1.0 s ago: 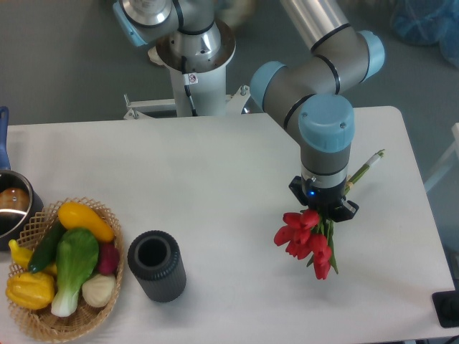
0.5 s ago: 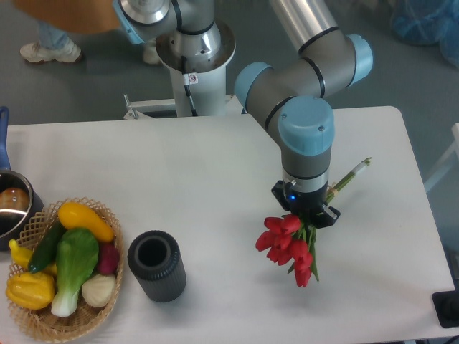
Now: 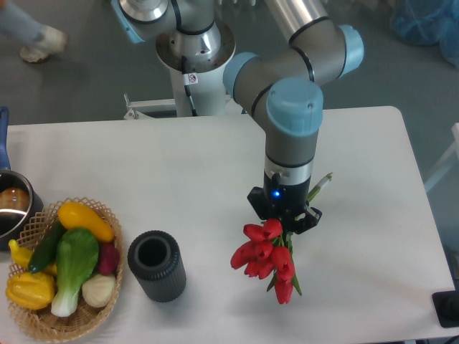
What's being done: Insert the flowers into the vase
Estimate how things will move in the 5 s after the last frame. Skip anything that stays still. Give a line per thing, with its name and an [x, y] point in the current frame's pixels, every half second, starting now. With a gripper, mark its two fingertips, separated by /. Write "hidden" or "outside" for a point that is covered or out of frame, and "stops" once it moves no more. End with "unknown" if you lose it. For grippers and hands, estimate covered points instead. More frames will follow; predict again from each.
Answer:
red tulip bouquet: [275, 249] [239, 254] [213, 242] [194, 227] [165, 211] [152, 211] [153, 220] [153, 233] [150, 248] [144, 260] [143, 269]
gripper: [280, 236]/[280, 236] [252, 246]/[252, 246] [221, 236]/[221, 236] [219, 233]/[219, 233] [163, 207]/[163, 207] [152, 215]/[151, 213] [156, 222]/[154, 220] [154, 233]/[152, 231] [153, 246]/[151, 244] [149, 257]/[147, 254] [152, 272]/[143, 260]

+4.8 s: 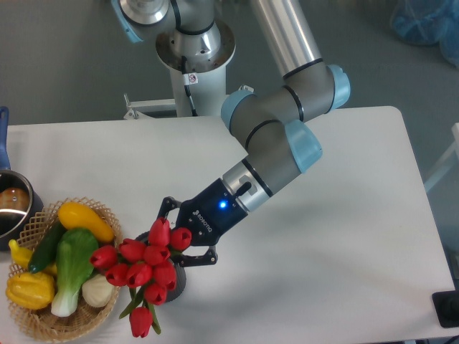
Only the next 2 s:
red tulip bouquet: [144, 269] [141, 267] [149, 263] [150, 259] [147, 258]
gripper: [154, 268]/[149, 262] [171, 282]/[141, 244] [198, 278]/[163, 242] [236, 267]/[195, 235] [295, 247]/[254, 223]

